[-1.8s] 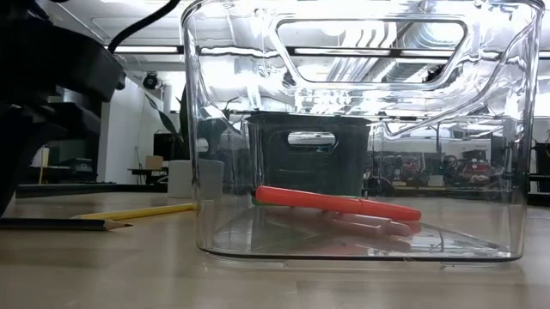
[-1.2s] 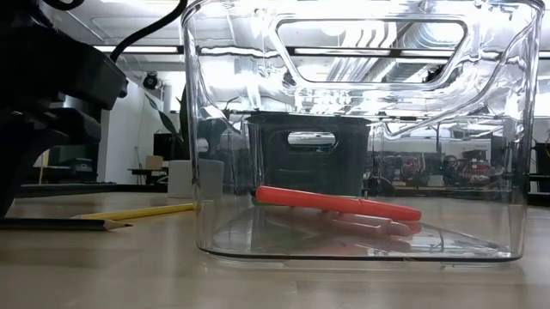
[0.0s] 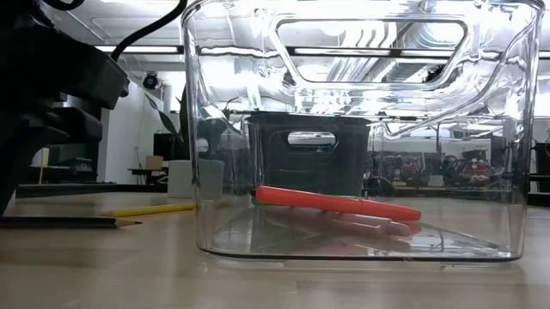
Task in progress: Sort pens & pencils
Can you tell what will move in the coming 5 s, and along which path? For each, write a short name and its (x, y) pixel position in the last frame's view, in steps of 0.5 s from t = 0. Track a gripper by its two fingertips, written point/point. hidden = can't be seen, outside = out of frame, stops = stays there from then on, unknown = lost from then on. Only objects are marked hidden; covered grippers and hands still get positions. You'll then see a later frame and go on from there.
dark pencil: (50, 222) (57, 207) (92, 150) (134, 83) (175, 36) (214, 67) (253, 99) hidden hidden hidden hidden
robot's left gripper: outside outside (36, 156)/(35, 156) (107, 73)/(107, 73) (179, 41)/(179, 40) (240, 67)/(240, 66) (267, 99)/(267, 99) (285, 89)/(285, 89) (285, 88)/(288, 84) (270, 92)/(272, 89) (225, 86)/(225, 84)

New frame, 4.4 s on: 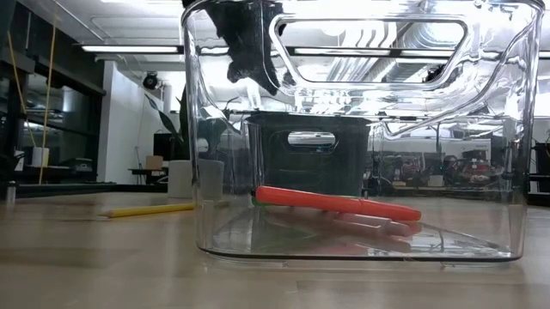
robot's left gripper: (278, 90)/(280, 86) (236, 87)/(235, 85) (213, 94)/(213, 91) (177, 127)/(176, 126) (151, 162)/(150, 161) (138, 187)/(138, 187) (146, 187)/(146, 187) (150, 186)/(151, 186) (148, 199)/(149, 199) (134, 207)/(135, 207) (122, 215)/(122, 215)

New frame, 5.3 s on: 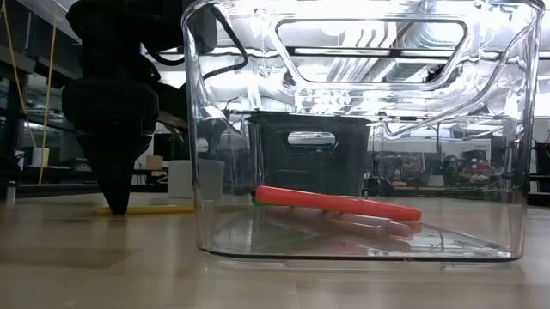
yellow pencil: (170, 209) (149, 207) (129, 204) (121, 173) (127, 109) (194, 65) (232, 66) (256, 77) (269, 99) (276, 109) hidden
robot's left gripper: (116, 215)/(116, 216) (111, 216)/(111, 217) (77, 208)/(77, 208) (82, 177)/(82, 177) (96, 121)/(96, 121) (176, 67)/(176, 66) (225, 73)/(225, 73) (270, 72)/(271, 71) (275, 98)/(275, 98) (271, 114)/(271, 113) (272, 115)/(282, 104)

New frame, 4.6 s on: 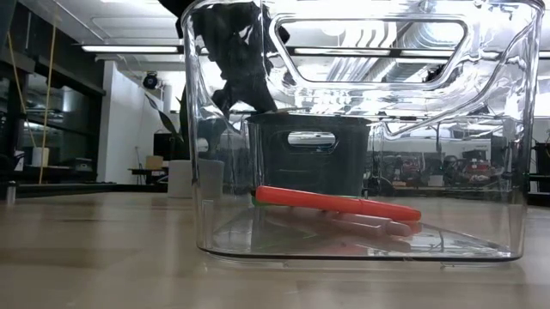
robot's left gripper: (270, 114)/(272, 113) (276, 108)/(285, 95) outside outside outside outside outside outside outside outside outside

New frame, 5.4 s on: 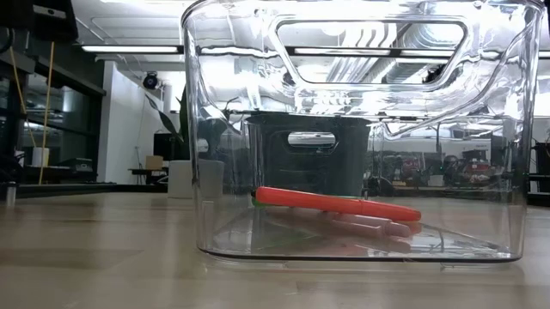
robot's left gripper: outside outside outside outside outside outside (104, 44)/(101, 43) (137, 66)/(135, 66) (149, 80)/(148, 80) (151, 87)/(151, 86) (151, 88)/(151, 87)

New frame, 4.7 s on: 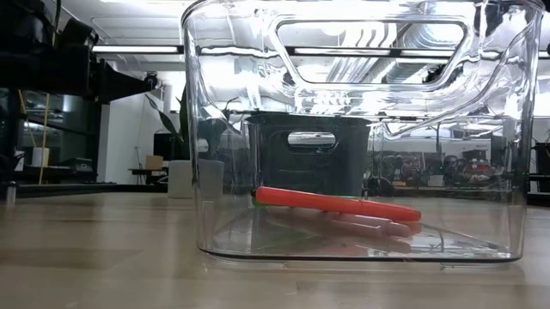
robot's right gripper: outside outside (445, 3)/(442, 7) (442, 23)/(439, 28) (445, 56)/(442, 60) (445, 65)/(442, 69) (442, 69)/(438, 73) stops

